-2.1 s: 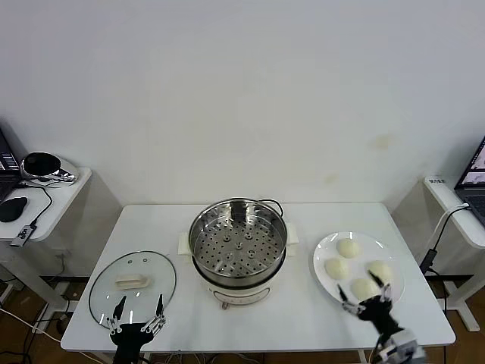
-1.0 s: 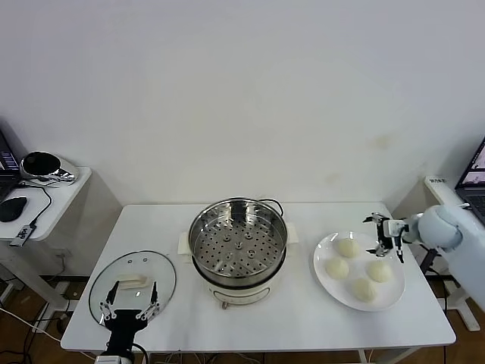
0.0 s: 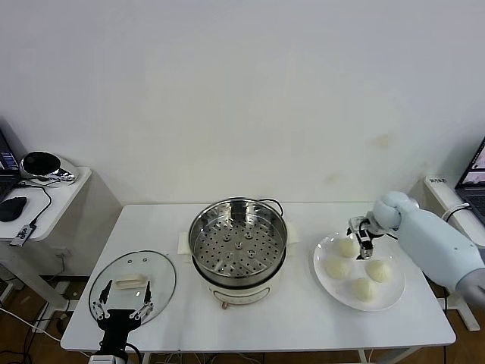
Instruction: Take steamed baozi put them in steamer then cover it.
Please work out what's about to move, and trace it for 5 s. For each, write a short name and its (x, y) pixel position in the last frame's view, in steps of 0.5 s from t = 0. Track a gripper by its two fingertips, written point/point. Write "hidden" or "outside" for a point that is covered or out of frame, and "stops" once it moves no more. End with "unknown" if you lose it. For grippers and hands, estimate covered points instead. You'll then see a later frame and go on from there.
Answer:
white baozi: (348, 248) (348, 248) (348, 248) (351, 219) (300, 193) (255, 202) (237, 214) (234, 221) stops
robot's left gripper: (112, 281)/(149, 283) (111, 281)/(148, 282) (111, 279)/(149, 281) (118, 274)/(155, 277) (114, 271)/(151, 274) (107, 275)/(144, 277) (105, 275)/(142, 276) (103, 275)/(141, 275) (104, 272)/(142, 272) stops
robot's right gripper: (350, 237)/(358, 261) (349, 241)/(356, 260) (351, 239)/(356, 254) (346, 201)/(353, 218) (287, 180)/(297, 198) (236, 201)/(252, 214) (227, 214)/(246, 222) (226, 216)/(249, 222) (250, 198)/(274, 215) (327, 206)/(342, 233) (350, 238)/(360, 266)

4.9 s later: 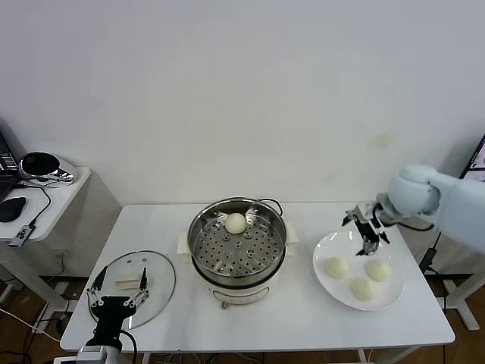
white baozi: (336, 268) (336, 268) (336, 268) (339, 261) (345, 246) (309, 202) (246, 212) (221, 232) (214, 241) stops
robot's left gripper: (107, 268)/(145, 269) (101, 270)/(139, 271) (97, 272)/(136, 272) (96, 272)/(135, 272) (99, 268)/(138, 269) (101, 264)/(139, 265) (97, 264)/(137, 264) (97, 264)/(136, 264) (97, 264)/(136, 264) (99, 261)/(138, 262) (105, 263)/(144, 264)
robot's right gripper: (349, 233)/(360, 261) (345, 251)/(354, 277) (336, 255)/(344, 280) (337, 260)/(342, 276) (345, 230)/(349, 248) (301, 192)/(304, 212) (244, 207)/(246, 226) (220, 227)/(220, 246) (217, 226)/(218, 252) (269, 209)/(276, 237) (343, 234)/(354, 263)

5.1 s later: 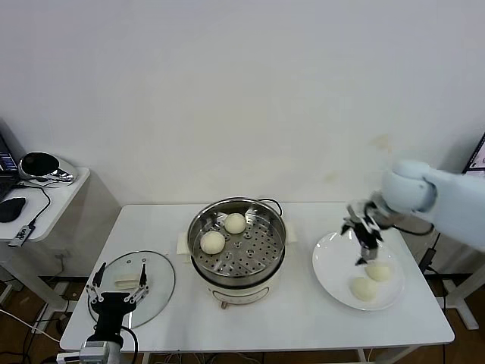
white baozi: (364, 289) (364, 289) (364, 287) (365, 286) (356, 266) (333, 217) (265, 221) (252, 240) (238, 259) stops
robot's left gripper: (106, 264)/(144, 265) (106, 267)/(145, 269) (105, 268)/(144, 270) (105, 268)/(144, 269) (106, 266)/(145, 267) (106, 264)/(144, 265) (98, 264)/(137, 265) (93, 265)/(132, 265) (92, 267)/(131, 266) (90, 266)/(130, 265) (92, 260)/(132, 261)
robot's right gripper: (351, 241)/(363, 270) (368, 267)/(379, 295) (367, 276)/(377, 304) (365, 280)/(372, 300) (365, 260)/(371, 279) (328, 204)/(335, 224) (257, 217)/(271, 234) (229, 243)/(247, 254) (231, 256)/(251, 262) (229, 247)/(258, 258) (282, 206)/(302, 229)

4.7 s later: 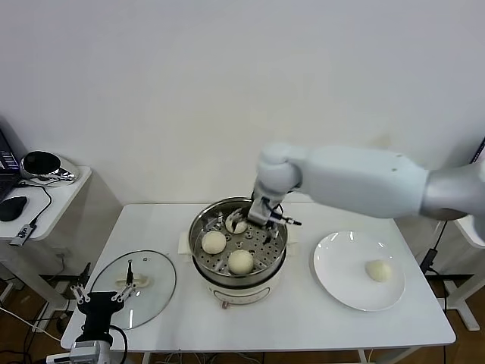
white baozi: (379, 271) (379, 271) (379, 271) (379, 271) (379, 271) (380, 268) (373, 240) (324, 221) (271, 212) (255, 228) (258, 237)
robot's left gripper: (90, 264)/(130, 264) (96, 259)/(135, 260) (98, 262)/(137, 263) (95, 264)/(135, 265) (94, 264)/(134, 265) (94, 264)/(134, 265) (98, 260)/(137, 262) (103, 258)/(141, 261) (101, 261)/(140, 262) (95, 259)/(134, 260) (93, 260)/(132, 261)
robot's right gripper: (241, 228)/(268, 243) (319, 207)/(334, 233) (380, 238)/(391, 265) (387, 254)/(396, 281) (381, 259)/(388, 284) (380, 261)/(385, 280) (378, 234)/(383, 253) (326, 199)/(329, 221) (270, 204)/(272, 225) (256, 221)/(258, 242) (262, 229)/(264, 249)

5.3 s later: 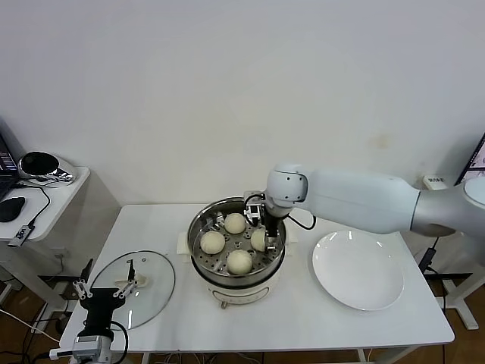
glass lid with cream handle: (132, 290) (132, 290) (132, 290) (132, 290) (132, 290) (132, 290) (132, 290) (131, 289) (126, 287) (122, 274) (125, 250)
robot's left gripper: (92, 260)/(132, 261) (90, 260)/(129, 261) (94, 263)/(132, 263) (101, 271)/(139, 273) (87, 279)/(117, 291) (111, 273)/(123, 291) (123, 263)/(129, 281) (127, 255)/(132, 272) (127, 260)/(128, 265) (103, 252)/(104, 254) (102, 220)/(103, 222)
robot's right gripper: (266, 226)/(269, 251) (267, 215)/(267, 242) (266, 196)/(256, 224) (311, 183)/(285, 202) (413, 221)/(377, 224) (465, 248)/(424, 243) (482, 261)/(439, 253) (483, 264)/(441, 256) (482, 265)/(439, 257) (469, 263)/(428, 257) (453, 263)/(413, 259)

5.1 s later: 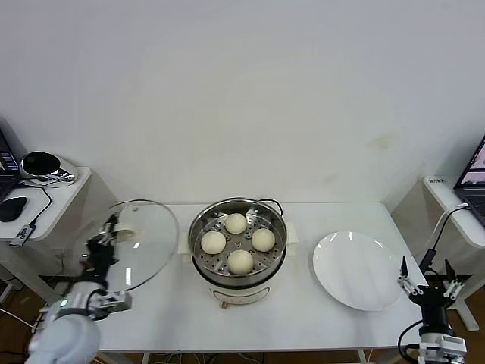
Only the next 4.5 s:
glass lid with cream handle: (126, 246) (187, 236) (205, 236) (221, 236) (236, 236) stops
robot's left gripper: (110, 217)/(112, 219) (176, 204)/(177, 206) (213, 201)/(214, 203) (232, 202)/(233, 204) (236, 207)/(237, 209) (238, 208)/(238, 210) (237, 209)/(237, 213) (227, 208)/(232, 226) (161, 243)/(188, 262) (134, 286)/(170, 292)
robot's right gripper: (451, 263)/(411, 259) (435, 266)/(396, 263) (425, 266)/(387, 264) (420, 268)/(383, 266) (417, 267)/(380, 266) (416, 268)/(380, 267) (415, 268)/(378, 267) (417, 269)/(380, 268) (411, 270)/(375, 271) (384, 282)/(351, 285)

